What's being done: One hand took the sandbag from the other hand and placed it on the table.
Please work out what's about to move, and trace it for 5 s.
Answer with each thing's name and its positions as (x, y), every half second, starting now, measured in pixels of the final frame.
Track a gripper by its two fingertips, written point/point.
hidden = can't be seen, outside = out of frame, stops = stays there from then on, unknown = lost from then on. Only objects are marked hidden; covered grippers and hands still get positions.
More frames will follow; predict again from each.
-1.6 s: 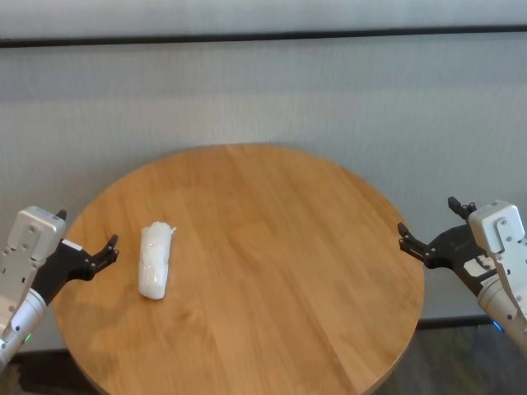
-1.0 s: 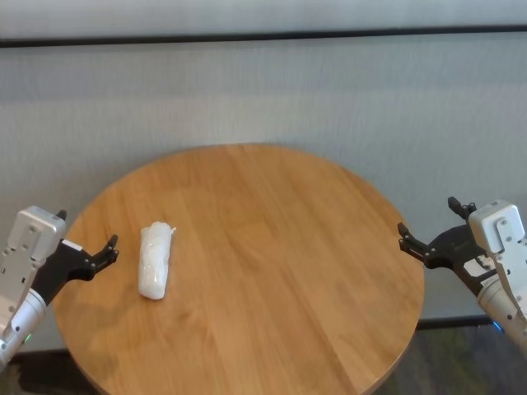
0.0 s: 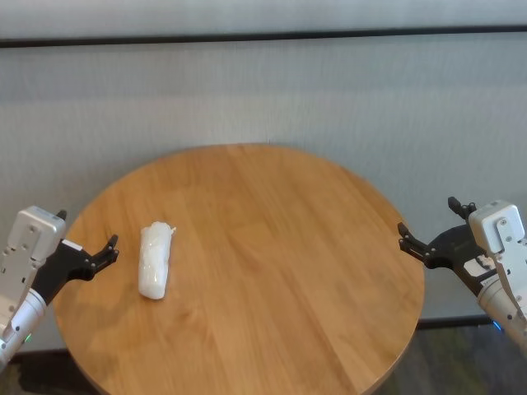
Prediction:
robot's left gripper: (66, 201)/(114, 225) (66, 201)/(114, 225) (66, 201)/(114, 225) (64, 200)/(112, 224) (68, 203)/(115, 224) (100, 225)/(144, 242) (119, 240)/(163, 255) (122, 241)/(166, 258) (125, 245)/(168, 261) (125, 252)/(167, 269) (123, 253)/(165, 271)

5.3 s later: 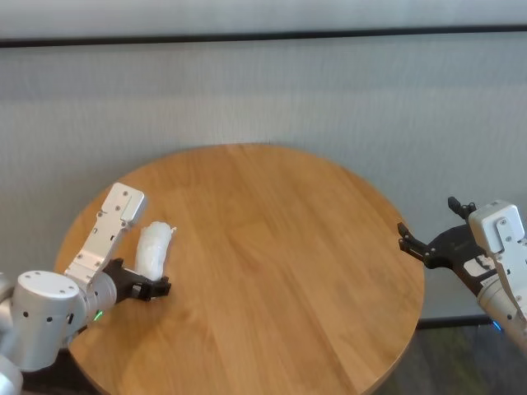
robot's left gripper: (123, 255)/(165, 274) (124, 260)/(164, 279) (126, 261)/(162, 278) (129, 263)/(159, 276) (131, 264)/(156, 276) (132, 265)/(155, 275) (133, 265)/(153, 274) stops

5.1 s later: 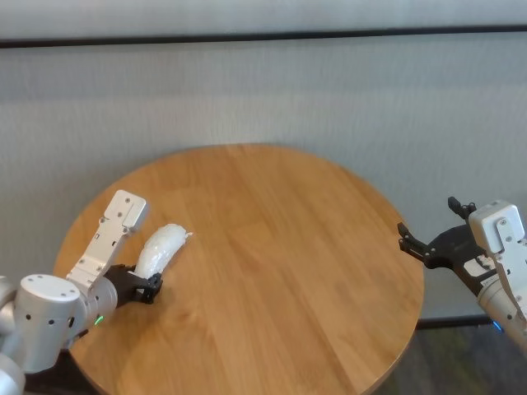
white sandbag: (157, 256) (156, 249) (165, 235) (183, 220) (218, 205) (247, 201) (266, 198) (272, 205) stops
robot's left gripper: (136, 263)/(152, 270) (139, 254)/(155, 261) (147, 239)/(163, 247) (167, 220)/(183, 230) (196, 204)/(212, 217) (224, 195)/(238, 211) (246, 196)/(259, 215) (251, 198)/(263, 217) stops

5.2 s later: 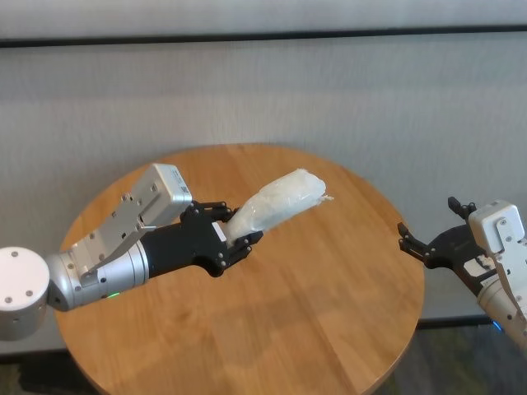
robot's right gripper: (400, 222)/(445, 199) (398, 222)/(443, 199) (387, 220)/(432, 200) (379, 219)/(421, 202) (374, 221)/(411, 201) (371, 221)/(398, 205) (349, 214)/(365, 207) (325, 206)/(333, 204) (303, 200)/(309, 201) (292, 190)/(298, 192) (284, 184)/(290, 188)

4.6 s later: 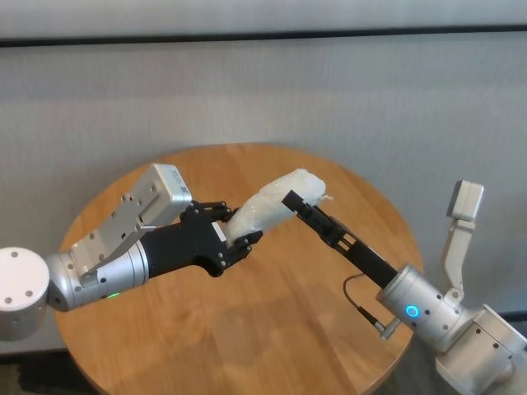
robot's right gripper: (290, 188)/(296, 191) (283, 184)/(289, 188) (277, 184)/(283, 188) stops

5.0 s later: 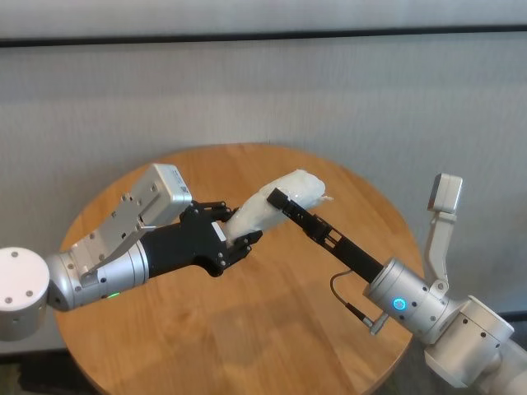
white sandbag: (274, 206) (274, 206) (274, 206) (275, 207) (276, 207) (276, 209) (278, 208) (288, 201) (304, 195) (321, 194) (336, 196)
robot's left gripper: (253, 199)/(265, 219) (253, 199)/(265, 219) (253, 199)/(265, 219) (253, 199)/(265, 219) (253, 198)/(266, 220) (250, 191)/(270, 227) (245, 185)/(273, 234) (245, 184)/(274, 235) (244, 184)/(273, 235) (229, 174)/(262, 221) (201, 159)/(240, 198)
robot's right gripper: (276, 187)/(279, 190) (276, 187)/(279, 190) (278, 186)/(280, 189) (280, 186)/(282, 190) (280, 187)/(282, 190) (281, 187)/(283, 191) (284, 186)/(287, 190) (295, 177)/(298, 183) (310, 170)/(315, 176) (326, 172)/(333, 177) (339, 175)/(347, 179)

